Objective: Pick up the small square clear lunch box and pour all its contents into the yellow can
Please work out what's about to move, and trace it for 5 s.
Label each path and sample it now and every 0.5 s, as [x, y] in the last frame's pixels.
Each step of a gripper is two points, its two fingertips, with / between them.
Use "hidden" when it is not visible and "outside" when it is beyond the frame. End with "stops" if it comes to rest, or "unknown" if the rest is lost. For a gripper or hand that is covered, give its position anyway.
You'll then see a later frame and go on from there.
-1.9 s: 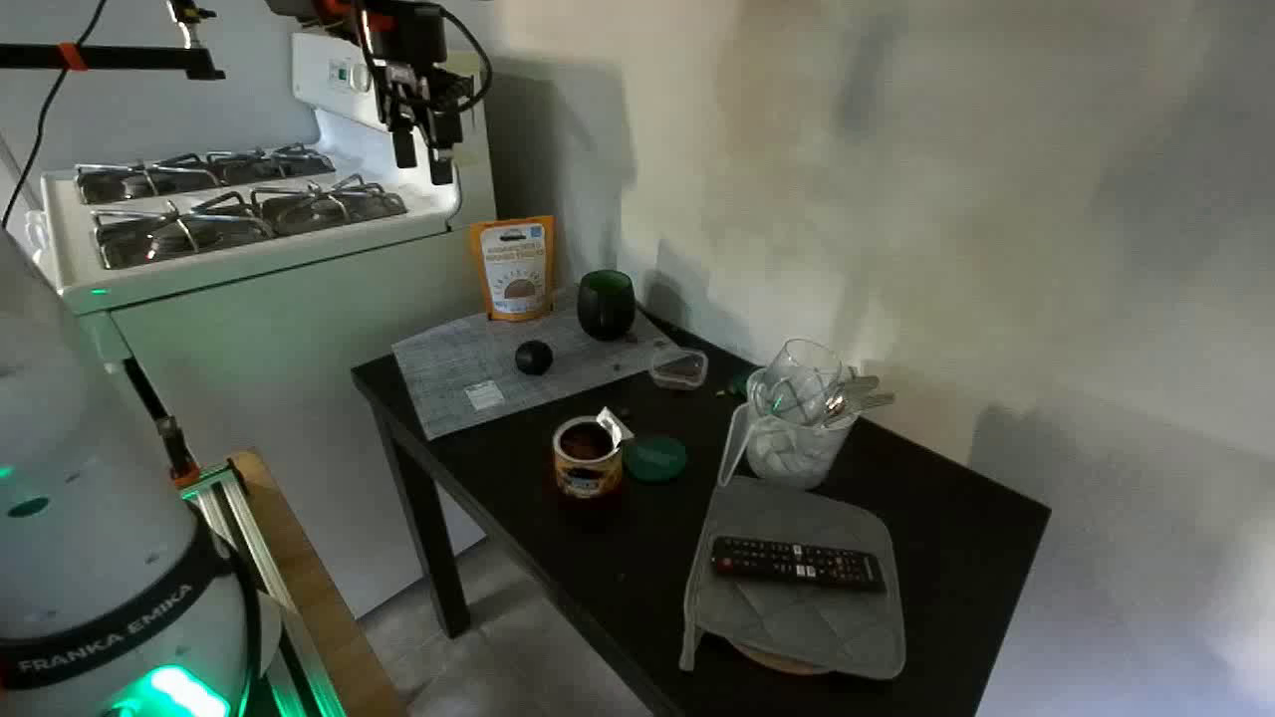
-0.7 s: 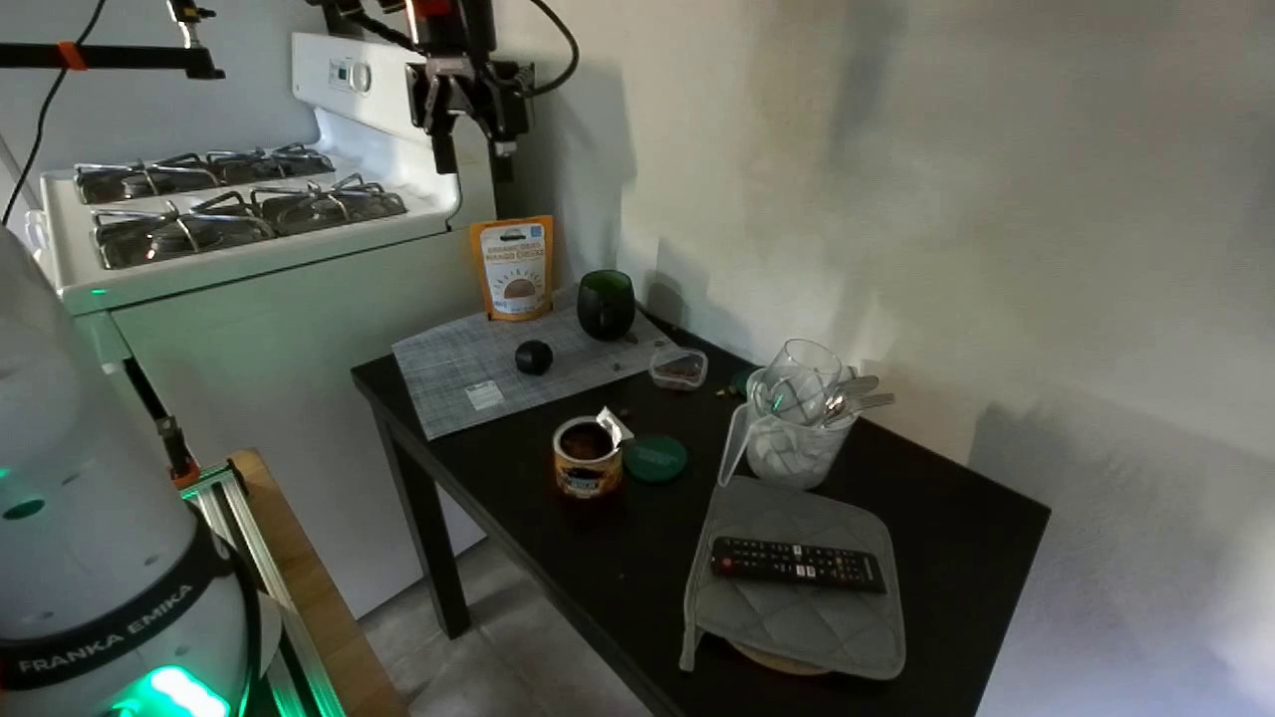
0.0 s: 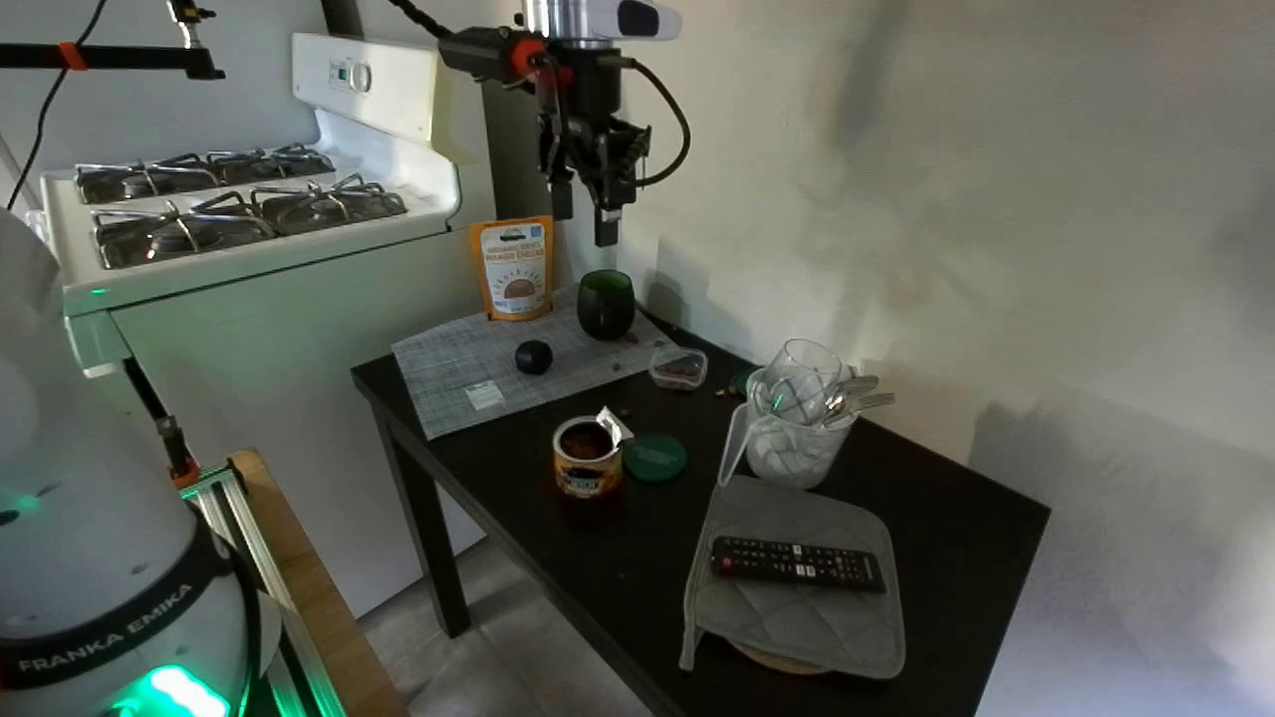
gripper: [607, 244]/[565, 221] [599, 255]/[567, 225] [624, 279]/[615, 243] [680, 359]/[668, 325] [692, 360]/[679, 332] [689, 357]/[676, 329] [699, 381]/[681, 353] [705, 386]/[686, 359] [701, 391]/[691, 375] [702, 388]/[699, 385] [696, 378]/[693, 375]

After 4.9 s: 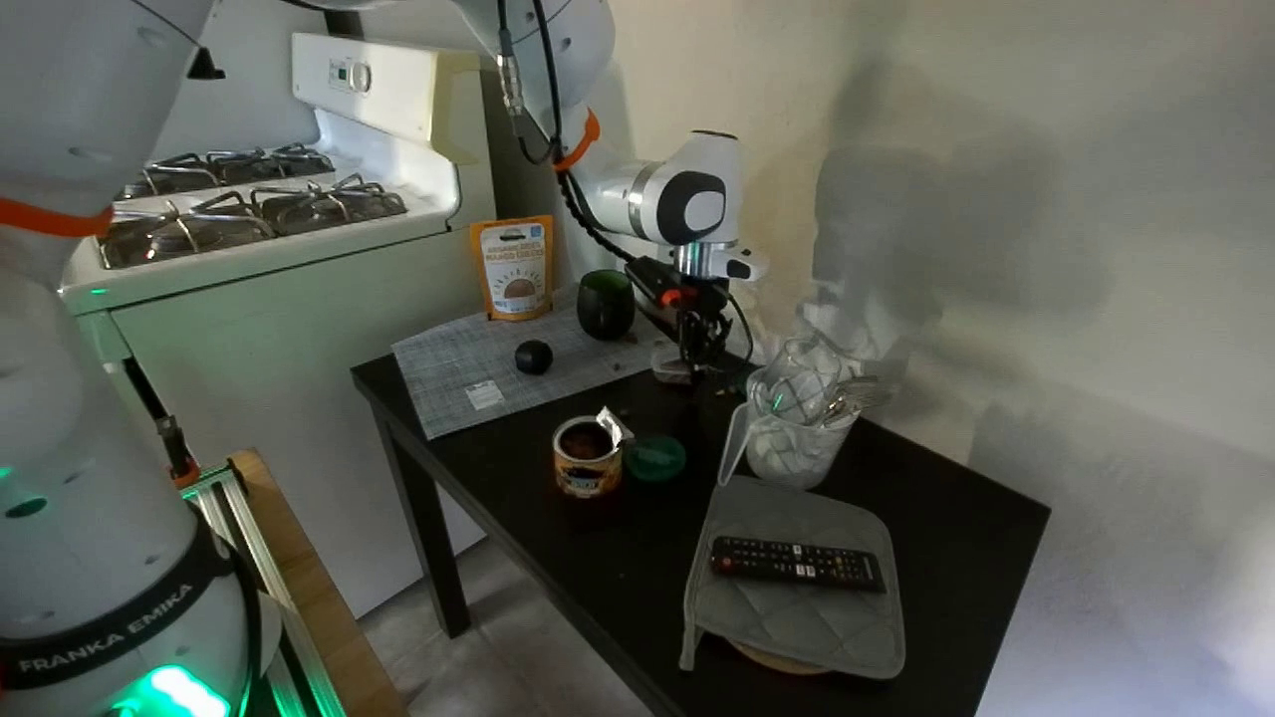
small square clear lunch box: [679, 363] [657, 353] [630, 353] [615, 356] [590, 380] [566, 403] [575, 407] [586, 408] [585, 413] [588, 405] [586, 392]
gripper: [699, 381]/[696, 378] [674, 365]/[672, 363] [640, 369]/[640, 366] [628, 371]/[628, 368] [607, 405]/[606, 402] [582, 417]/[581, 415] [585, 412]/[586, 411] [601, 409]/[601, 409] [592, 415]/[593, 416] [604, 399]/[604, 401] [601, 372]/[600, 377]

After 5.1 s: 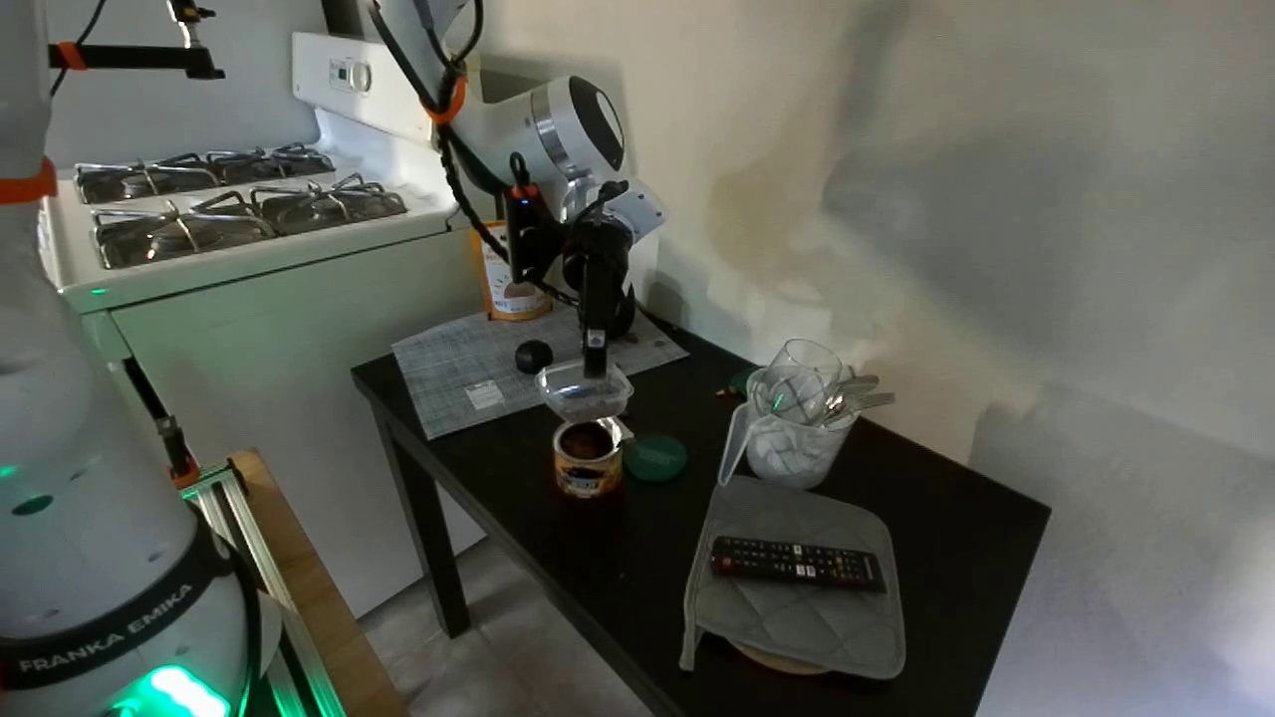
small square clear lunch box: [586, 390] [587, 388] [602, 382] [600, 375] [600, 369] [597, 363] [587, 357] [584, 357] [584, 354] [592, 356] [595, 355]
gripper: [601, 370]/[600, 375] [605, 362]/[604, 368] [622, 351]/[621, 358] [618, 338]/[618, 346] [621, 331]/[621, 339] [614, 320]/[613, 328] [605, 315]/[605, 323] [602, 311]/[601, 320] [605, 310]/[604, 319] [613, 310]/[612, 319] [616, 307]/[614, 315]

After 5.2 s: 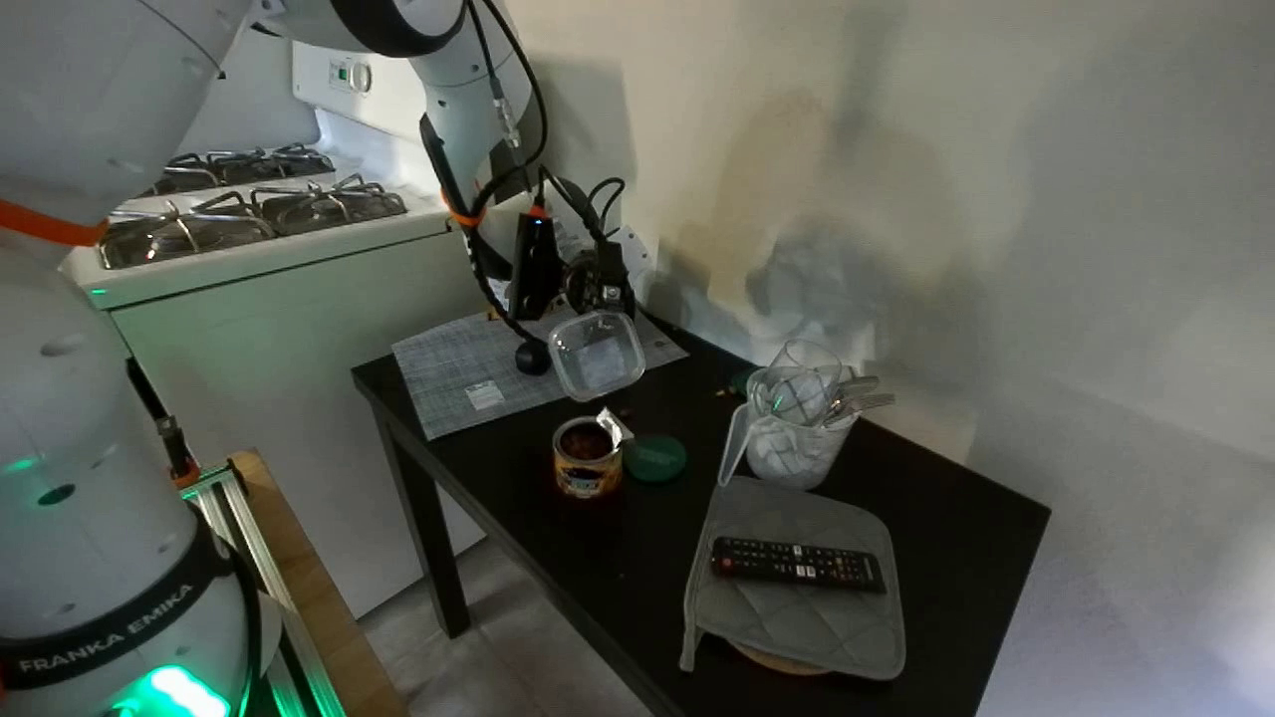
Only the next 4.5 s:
small square clear lunch box: [596, 354] [606, 352] [586, 339] [586, 355] [618, 344] [652, 330] [678, 326] [680, 344] [683, 362] [682, 370]
gripper: [619, 308]/[618, 317] [630, 317]/[629, 325] [604, 315]/[603, 321] [593, 354]/[593, 356] [629, 328]/[629, 327] [647, 326]/[648, 324] [680, 349]/[681, 347] [677, 373]/[678, 370] [684, 381]/[685, 378] [684, 393]/[686, 383]

